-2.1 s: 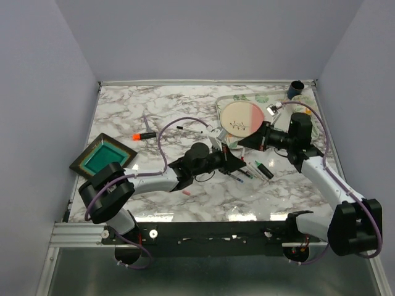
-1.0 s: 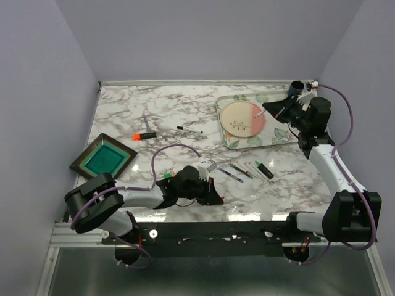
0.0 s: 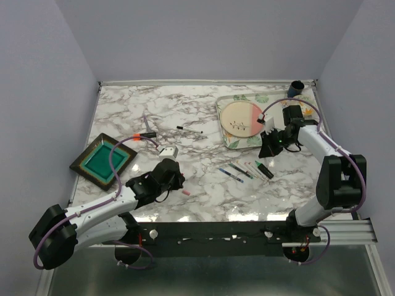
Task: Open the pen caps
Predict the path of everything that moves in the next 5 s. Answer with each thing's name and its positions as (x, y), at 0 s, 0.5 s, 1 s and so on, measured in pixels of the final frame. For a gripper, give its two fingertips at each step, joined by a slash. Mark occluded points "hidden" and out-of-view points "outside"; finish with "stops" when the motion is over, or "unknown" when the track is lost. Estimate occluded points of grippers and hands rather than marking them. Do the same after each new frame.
white pen with red tip: (270, 151) (271, 160) (271, 165) stops
small red pen cap: (183, 176) hidden hidden (186, 184) stops
black highlighter with orange tip: (146, 136) (146, 136) (146, 136) (146, 136) (146, 136) hidden hidden (146, 136) (146, 136) (145, 138) (162, 141)
robot's left gripper: (184, 178)/(184, 178) (181, 181)/(181, 181) (182, 181)/(182, 181) (177, 183)/(184, 183) (172, 168)/(188, 168) (154, 140)/(169, 130) (143, 140)/(154, 126) (139, 143)/(146, 131) (139, 140)/(145, 130) (141, 138)/(143, 136) (143, 137)/(146, 134)
robot's right gripper: (261, 155)/(261, 155) (268, 161)/(268, 161) (266, 166)/(270, 163) (267, 160)/(272, 155) (262, 151)/(267, 145) (254, 145)/(258, 139) (254, 148)/(258, 142) (255, 148)/(258, 142) (255, 147)/(259, 141) (255, 147)/(259, 141) (253, 148)/(256, 142)

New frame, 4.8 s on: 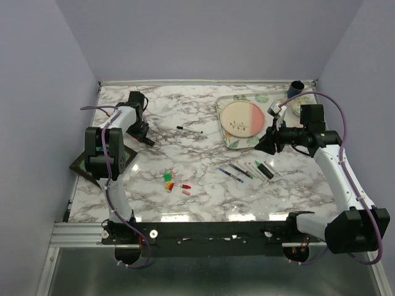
black highlighter with orange tip: (145, 140) (186, 142) (221, 146) (233, 145) (240, 146) (240, 149) (235, 150) (234, 149) (243, 154) (256, 161) (256, 168)
orange highlighter cap: hidden hidden (217, 134) (228, 135) (235, 135) hidden (224, 141) (201, 134) (186, 142) (185, 170) hidden
robot's left gripper: (141, 140)/(143, 137) (172, 135)/(175, 133) (220, 141)/(222, 139) (235, 141)/(238, 139) (237, 142)/(240, 140) (231, 139)/(238, 136) (231, 136)/(233, 135) (184, 119)/(186, 117) (185, 138)/(188, 136) (184, 166)/(188, 166) (183, 171)/(187, 171)
robot's right gripper: (255, 147)/(259, 141) (244, 158)/(245, 151) (233, 165)/(237, 154) (234, 154)/(242, 145) (239, 148)/(239, 148) (237, 153)/(237, 153) (237, 152)/(237, 152) (236, 153)/(236, 153) (244, 157)/(244, 157) (258, 163)/(258, 163) (257, 169)/(259, 167)

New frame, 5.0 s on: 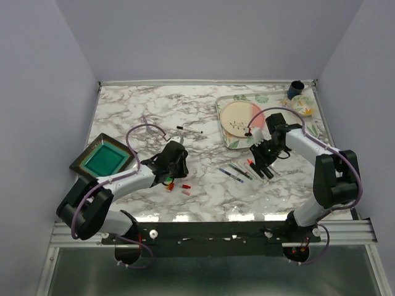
thin purple pen: (147, 125) (147, 125) hidden hidden (147, 125) (147, 125) (169, 130) (205, 144) (234, 155) (240, 151) (240, 148)
translucent purple pen cap: (144, 117) (144, 117) hidden hidden hidden hidden hidden (207, 135) (238, 143) (242, 140) (241, 136)
robot's left gripper: (183, 171)/(187, 171) (180, 170)/(187, 170) (171, 156)/(185, 155) (144, 127)/(154, 122) (144, 124)/(151, 121) (147, 125)/(148, 125) (157, 133)/(157, 133) (208, 148)/(208, 148) (235, 158)/(235, 158) (240, 156)/(240, 156) (247, 153)/(247, 153)
robot's right gripper: (257, 169)/(259, 167) (256, 168)/(260, 165) (256, 164)/(259, 160) (255, 161)/(259, 157) (254, 161)/(258, 156) (254, 161)/(257, 156) (251, 158)/(254, 153) (244, 165)/(248, 149) (239, 156)/(244, 147) (238, 148)/(242, 145) (237, 148)/(239, 147)

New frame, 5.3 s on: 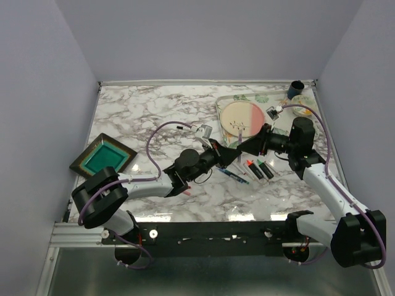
thin purple pen: (239, 146) (240, 146) (242, 149) (243, 157) (243, 159) (241, 156) (243, 157) (258, 158) (271, 164) (273, 168) (273, 170)
robot's left gripper: (240, 149)/(240, 149) (240, 149)/(240, 149) (239, 149)/(246, 151) (231, 138)/(242, 141) (238, 142)/(244, 143) (240, 138)/(240, 138) (187, 98)/(187, 98) (172, 143)/(172, 143) (164, 173)/(164, 173) (160, 180)/(160, 180) (160, 181)/(160, 181)
robot's right gripper: (237, 147)/(239, 145) (237, 147)/(239, 145) (239, 147)/(239, 147) (239, 156)/(239, 156) (239, 157)/(239, 157) (238, 154)/(238, 154) (239, 154)/(239, 154) (255, 155)/(255, 155) (270, 164)/(270, 164) (269, 170)/(271, 169) (268, 170)/(272, 168)

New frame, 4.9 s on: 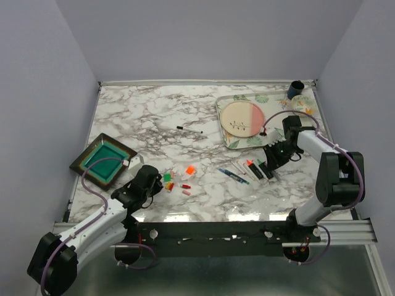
white marker with black end: (191, 130) (191, 130) (191, 130) (191, 130) (191, 130) (190, 134) (192, 142) (226, 146) (241, 147) (243, 148) (243, 149)
small black marker cap: (180, 128) (180, 128) (180, 128) hidden hidden hidden hidden (232, 131) (239, 131) (242, 133) hidden
robot's left gripper: (159, 182)/(159, 182) (159, 181)/(165, 177) (154, 169)/(169, 160) (176, 128)/(191, 118) (181, 130)/(191, 123) (181, 131)/(183, 130) (188, 136)/(188, 136) (225, 134)/(225, 134) (241, 136)/(241, 135) (245, 139)/(246, 139) (242, 137)/(248, 137)
robot's right gripper: (268, 170)/(271, 168) (268, 167)/(272, 164) (267, 161)/(271, 157) (268, 153)/(272, 149) (267, 152)/(271, 148) (267, 152)/(271, 148) (259, 155)/(261, 150) (244, 165)/(245, 158) (242, 154)/(245, 151) (242, 151)/(242, 151) (241, 154)/(241, 154)

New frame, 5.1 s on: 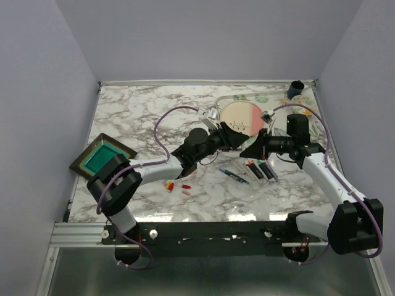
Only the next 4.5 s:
white marker with black end: (243, 149) (242, 149) (240, 152) (247, 159) (262, 168) (263, 172) stops
robot's left gripper: (243, 136)/(248, 136) (245, 132)/(245, 132) (192, 83)/(192, 83) (181, 125)/(181, 125) (171, 156)/(171, 156) (170, 161)/(170, 161) (173, 168)/(173, 168) (181, 166)/(182, 165) (177, 163)/(184, 163) (168, 148)/(187, 148)
robot's right gripper: (241, 154)/(241, 154) (241, 154)/(241, 154) (235, 161)/(235, 161) (249, 161)/(249, 161) (260, 167)/(260, 167) (259, 171)/(263, 168) (259, 168)/(263, 165) (259, 167)/(263, 164) (259, 166)/(263, 163) (270, 156)/(274, 153)

